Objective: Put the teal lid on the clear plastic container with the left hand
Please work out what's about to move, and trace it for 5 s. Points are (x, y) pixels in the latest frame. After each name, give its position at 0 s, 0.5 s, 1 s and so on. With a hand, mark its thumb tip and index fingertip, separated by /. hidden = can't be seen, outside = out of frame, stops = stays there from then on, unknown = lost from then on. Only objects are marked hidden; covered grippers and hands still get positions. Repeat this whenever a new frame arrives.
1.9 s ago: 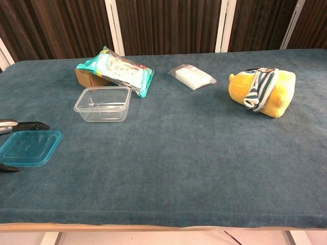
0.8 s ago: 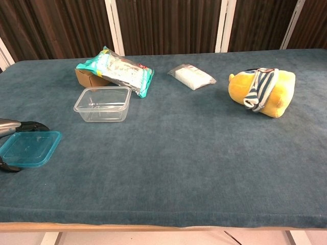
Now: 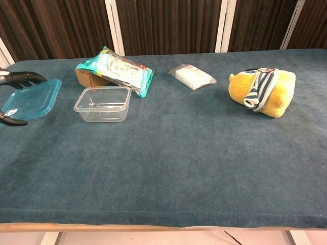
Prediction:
teal plastic lid: (32, 100) (73, 73) (97, 83) (110, 91) (106, 95) (102, 96) (98, 96) (97, 95) (101, 95) (102, 93) (101, 91)
left robot hand: (27, 124)/(46, 81) (77, 90)/(84, 54) (101, 100)/(108, 65) (113, 108)/(121, 75) (108, 111)/(118, 79) (102, 112)/(114, 80) (98, 112)/(111, 80) (97, 111)/(110, 80) (101, 111)/(113, 80) (103, 109)/(115, 76) (101, 107)/(114, 74)

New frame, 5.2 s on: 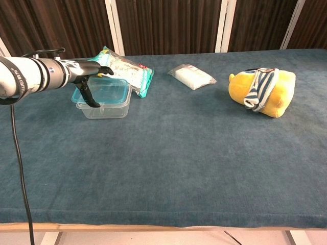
teal plastic lid: (100, 91) (100, 93) (100, 92) (100, 92) (100, 92) (101, 95) (102, 98) (102, 98) (102, 98) (102, 98) (106, 98)
left robot hand: (100, 106)/(113, 74) (100, 106)/(111, 75) (102, 105)/(110, 82) (105, 110)/(110, 96) (109, 112)/(113, 99) (113, 116)/(118, 103) (118, 113)/(122, 101) (121, 111)/(125, 98) (82, 101)/(87, 87) (50, 115)/(55, 101) (68, 120)/(73, 106)

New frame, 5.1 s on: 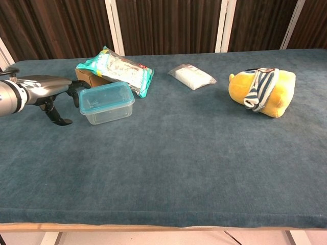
teal plastic lid: (106, 97) (112, 96) stops
clear plastic container: (107, 104) (114, 103) stops
left robot hand: (72, 121)/(77, 107) (80, 119)/(84, 105) (83, 110)/(87, 96) (96, 101)/(102, 91) (98, 111)/(104, 100) (102, 113)/(109, 102) (109, 107)/(116, 96) (117, 100)/(124, 88) (114, 102)/(122, 94) (114, 96)/(122, 88) (116, 88)/(123, 80)

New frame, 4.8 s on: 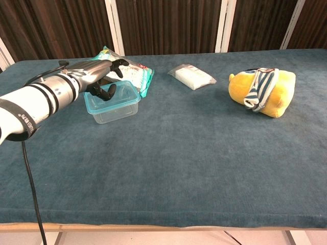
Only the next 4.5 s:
left robot hand: (114, 85)/(122, 77) (118, 91)/(124, 84) (116, 93)/(123, 86) (107, 89)/(114, 85) (92, 89)/(98, 87) (87, 96)/(93, 96) (89, 98)/(95, 97) (90, 99)/(96, 98) (90, 100)/(96, 99) outside

